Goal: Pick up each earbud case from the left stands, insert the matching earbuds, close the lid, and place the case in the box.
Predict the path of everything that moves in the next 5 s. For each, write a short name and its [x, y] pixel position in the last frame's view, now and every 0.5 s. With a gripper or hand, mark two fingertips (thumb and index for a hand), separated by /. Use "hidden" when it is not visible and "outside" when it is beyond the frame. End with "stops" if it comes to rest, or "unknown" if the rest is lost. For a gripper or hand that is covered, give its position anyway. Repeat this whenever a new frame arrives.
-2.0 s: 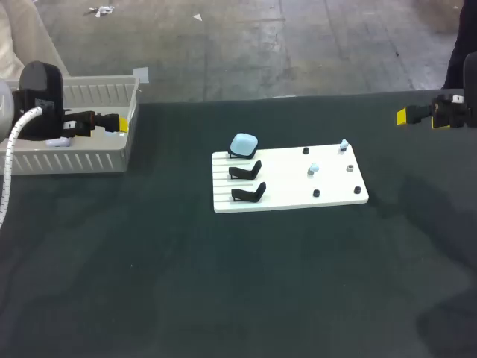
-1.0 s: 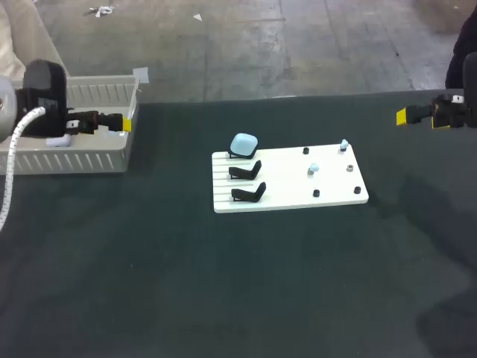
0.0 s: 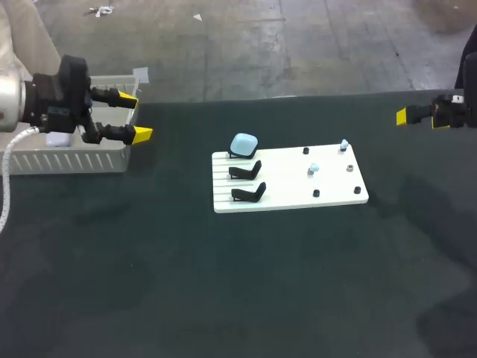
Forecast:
robot's left gripper: [136, 104]/[149, 133] [148, 110]/[153, 138] [197, 115]/[200, 144] [225, 120]/[226, 147] [227, 125]/[229, 151] [226, 127]/[228, 154] [232, 131]/[235, 156] [240, 135]/[242, 157] [245, 137]/[246, 155] [246, 141]/[246, 156] [246, 143]/[246, 154]

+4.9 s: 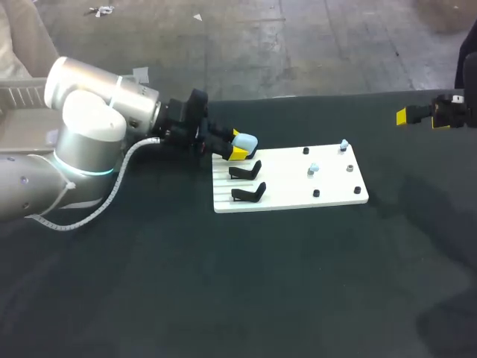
light blue earbud case: [244, 145] [244, 143] [243, 132] [253, 121] [265, 118] [273, 118] [277, 119] [275, 115] [267, 110] [255, 106] [251, 107]
robot's left gripper: [246, 143]/[246, 154] [246, 145]/[246, 151] [245, 135]/[245, 142] [254, 122]/[254, 129] [268, 116]/[268, 124] [276, 120]/[276, 128] [280, 121]/[279, 130] [279, 121]/[278, 129] [267, 114]/[267, 122] [258, 109]/[258, 116] [250, 109]/[250, 117]
robot's right gripper: [400, 121]/[433, 124] [400, 121]/[433, 124] [400, 121]/[433, 124] [371, 123]/[404, 123] [321, 131]/[352, 127] [296, 131]/[326, 126] [287, 127]/[316, 123] [290, 120]/[317, 117] [309, 118]/[337, 112] [330, 132]/[364, 122] [341, 139]/[379, 126]

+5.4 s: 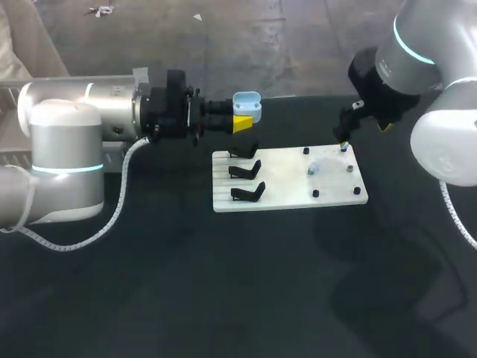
light blue earbud: [344, 144] [344, 144] [344, 144] [344, 144] [344, 144] [344, 144] [344, 144] [344, 144] [343, 141] [342, 136] [340, 131]
robot's right gripper: [343, 143]/[381, 128] [341, 142]/[379, 126] [341, 147]/[378, 128] [330, 156]/[366, 136] [332, 156]/[365, 136] [338, 154]/[361, 141] [339, 151]/[355, 143] [340, 150]/[353, 143] [341, 149]/[352, 144] [344, 149]/[350, 146] [340, 136]/[347, 133]

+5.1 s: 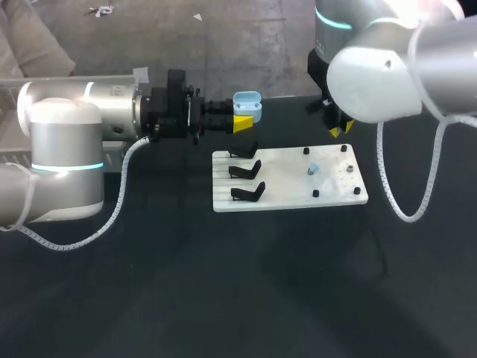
light blue earbud: [340, 130] [324, 115] [314, 112] [298, 111] [291, 110] [279, 107] [256, 87] [250, 89] [251, 93] [251, 97] [252, 97]
robot's right gripper: [336, 133]/[343, 129] [318, 118]/[326, 115] [315, 115]/[322, 112] [292, 114]/[302, 114] [284, 111]/[293, 113] [275, 109]/[284, 111] [254, 86]/[263, 89] [248, 88]/[257, 89] [250, 94]/[259, 95] [248, 97]/[258, 98] [249, 98]/[258, 99]

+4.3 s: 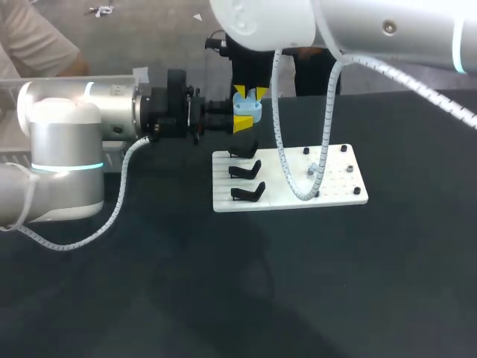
robot's right gripper: [249, 96]/[258, 97] [249, 99]/[258, 99] [249, 98]/[258, 99] [251, 98]/[260, 99] [251, 99]/[260, 100] [251, 99]/[260, 100] [251, 102]/[260, 102] [250, 104]/[259, 105] [250, 104]/[260, 105] [248, 93]/[267, 96] [274, 118]/[309, 123]

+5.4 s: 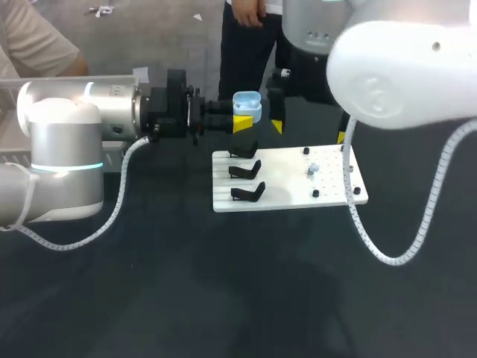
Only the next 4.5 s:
human hand on the left: [264, 16]/[261, 25] [262, 14]/[259, 25] [263, 15]/[261, 25] [265, 16]/[263, 25] [266, 16]/[264, 25] [263, 11]/[261, 21] [256, 4]/[254, 14] [253, 2]/[251, 12] stops
robot's right gripper: [286, 130]/[339, 139] [289, 132]/[342, 143] [293, 133]/[341, 150] [301, 150]/[345, 167] [301, 162]/[342, 178] [298, 163]/[335, 177] [302, 166]/[327, 176] [304, 169]/[323, 176] [305, 170]/[321, 176] [305, 170]/[319, 176]

